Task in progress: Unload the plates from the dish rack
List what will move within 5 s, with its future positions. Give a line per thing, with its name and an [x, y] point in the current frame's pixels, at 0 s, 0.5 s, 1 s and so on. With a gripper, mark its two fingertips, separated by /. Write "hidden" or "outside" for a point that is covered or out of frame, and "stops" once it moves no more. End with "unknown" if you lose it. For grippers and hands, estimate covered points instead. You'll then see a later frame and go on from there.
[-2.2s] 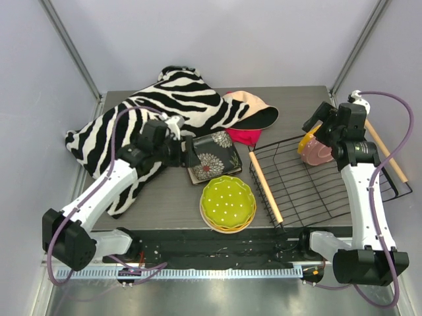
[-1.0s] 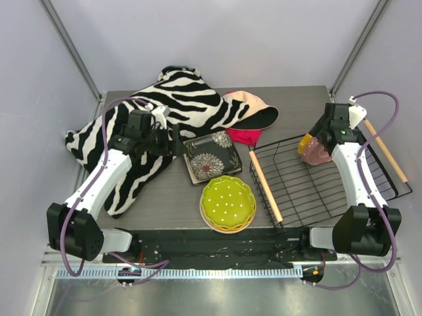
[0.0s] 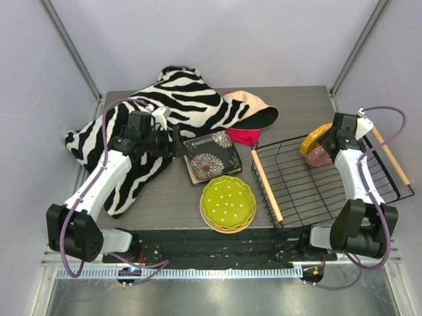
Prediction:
pink dotted plate: [322, 153] [323, 154] [325, 155] [325, 154] [325, 153] [325, 151] [325, 152] [324, 152] [323, 151] [314, 145] [306, 138]
orange dotted plate: [318, 140] [319, 140] [320, 140] [320, 140] [320, 140] [320, 140] [319, 139] [318, 139] [317, 140] [307, 136] [299, 133]
black wire dish rack with wooden handles: [324, 176] [324, 176] [324, 176] [324, 176] [324, 176] [325, 176] [325, 175] [324, 175] [323, 176] [318, 172] [313, 169]
robot's right gripper: [326, 143]/[337, 153] [328, 144]/[338, 154] [333, 144]/[342, 152] [333, 144]/[342, 152] [333, 141]/[341, 149] [333, 136]/[341, 144] [326, 141]/[337, 150] [327, 140]/[337, 148] [324, 139]/[334, 146] [311, 132]/[320, 137] [314, 111]/[314, 111]

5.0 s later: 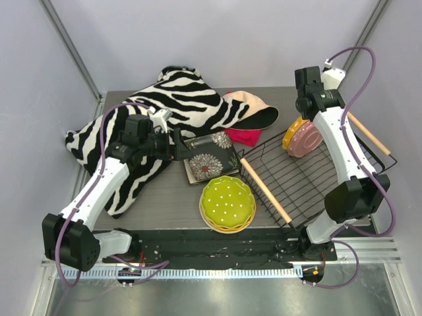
robot's left gripper: [179, 153]/[193, 154] [179, 153]/[193, 154] [179, 153]/[193, 154] [184, 152]/[199, 154] [226, 129]/[242, 134] [238, 147]/[253, 152] [238, 150]/[253, 155] [244, 140]/[260, 148] [260, 143]/[273, 154] [269, 143]/[281, 155] [293, 149]/[304, 163]
robot's right gripper: [313, 111]/[314, 111] [307, 125]/[320, 133] [302, 127]/[315, 135] [301, 128]/[314, 136] [304, 133]/[316, 141] [307, 136]/[317, 142] [308, 134]/[317, 138] [307, 133]/[316, 138] [308, 122]/[316, 126] [307, 124]/[315, 128] [304, 127]/[312, 131]

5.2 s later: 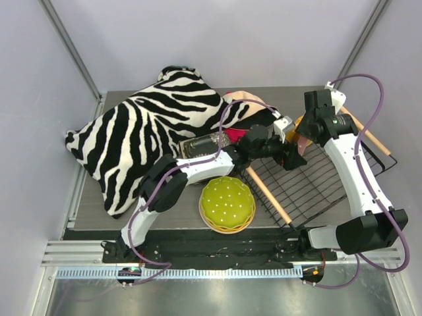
pink dotted plate: [305, 140] [305, 149] [307, 147] [287, 132] [245, 120] [204, 153] [213, 177] [227, 189] [229, 198] [228, 204] [228, 204]
robot's left gripper: [295, 149]/[306, 161] [302, 155]/[304, 157] [299, 154]/[302, 158] [290, 155]/[292, 159] [228, 132]/[232, 138] [193, 167]/[197, 172] [210, 189]/[212, 195] [225, 203]/[227, 209] [227, 206]/[229, 214] [227, 219]/[232, 234] [228, 208]/[236, 228]
robot's right gripper: [302, 130]/[310, 134] [304, 132]/[312, 136] [309, 117]/[328, 128] [337, 97]/[362, 115] [322, 110]/[345, 126] [314, 112]/[336, 128] [313, 114]/[334, 129] [312, 115]/[333, 130] [311, 118]/[332, 133] stops

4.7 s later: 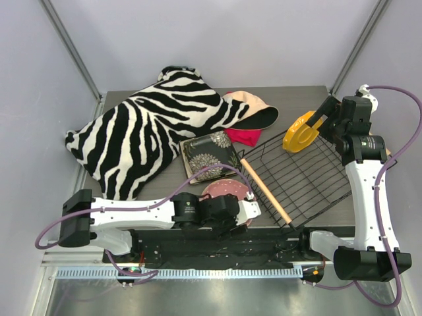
robot's left gripper: [229, 217]/[234, 234] [213, 179]/[227, 197] [180, 141]/[199, 148] [178, 142]/[196, 149] [177, 147]/[195, 154] stops
robot's right gripper: [311, 119]/[332, 134] [310, 121]/[332, 136] [296, 122]/[315, 135] [297, 121]/[315, 133] [297, 121]/[314, 133] [301, 124]/[310, 130] [301, 125]/[310, 131] [303, 124]/[312, 130] [308, 129]/[317, 135] [306, 127]/[314, 132] [303, 124]/[311, 129]

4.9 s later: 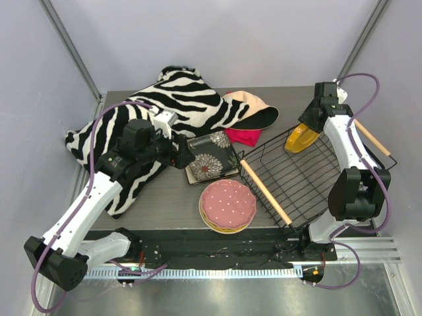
pink dotted plate: [228, 204] [228, 204] [228, 204] [227, 205] [226, 206] [223, 208] [220, 211] stops
orange dotted plate: [303, 136] [304, 136] [305, 136] [296, 135] [287, 134] [282, 136] [282, 150] [287, 181] [288, 188] [289, 188] [283, 178]
black wire dish rack with wooden handles: [313, 169] [314, 170] [316, 172] [311, 169] [306, 167] [301, 165] [297, 163] [302, 167] [306, 171] [307, 170] [308, 166]
green dotted plate: [228, 205] [228, 205] [228, 205] [227, 206] [226, 207] [223, 209] [220, 211] stops
robot's left gripper: [177, 150]/[195, 157] [177, 150]/[195, 157] [178, 150]/[195, 157] [192, 150]/[208, 155] [222, 152]/[237, 156] [233, 158]/[247, 162] [241, 157]/[245, 158] [246, 157]/[250, 158] [247, 157]/[250, 158] [249, 154]/[252, 155] [256, 146]/[256, 146]
robot's right gripper: [303, 124]/[312, 129] [302, 125]/[311, 131] [305, 126]/[314, 132] [293, 123]/[302, 127] [285, 122]/[295, 126] [273, 122]/[283, 125] [280, 113]/[280, 113] [284, 115]/[285, 115] [300, 155]/[319, 162] [300, 173]/[317, 179] [304, 174]/[308, 175]

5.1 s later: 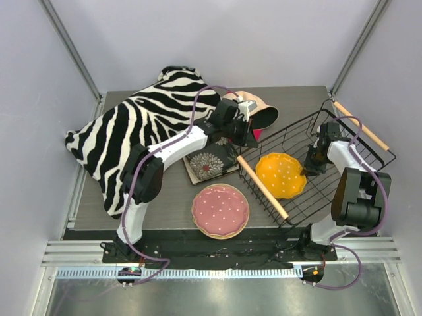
orange dotted plate: [281, 175] [287, 160] [301, 144] [307, 135] [302, 128] [291, 139] [306, 163] [308, 190] stops
robot's left gripper: [257, 145]/[257, 145] [253, 134]/[263, 137] [247, 122]/[262, 125] [246, 127]/[260, 130] [253, 128]/[265, 129] [260, 131]/[270, 128] [266, 129]/[271, 127] [260, 137]/[269, 136] [246, 142]/[258, 143] [231, 155]/[244, 155] [238, 178]/[250, 177]
robot's right gripper: [303, 175]/[305, 175] [310, 164]/[311, 164] [328, 139]/[328, 140] [334, 134]/[335, 134] [332, 126]/[332, 126] [322, 118]/[323, 118] [319, 107]/[319, 107] [313, 142]/[327, 151] [313, 156]/[334, 168] [306, 171]/[328, 182] [301, 171]/[323, 184]

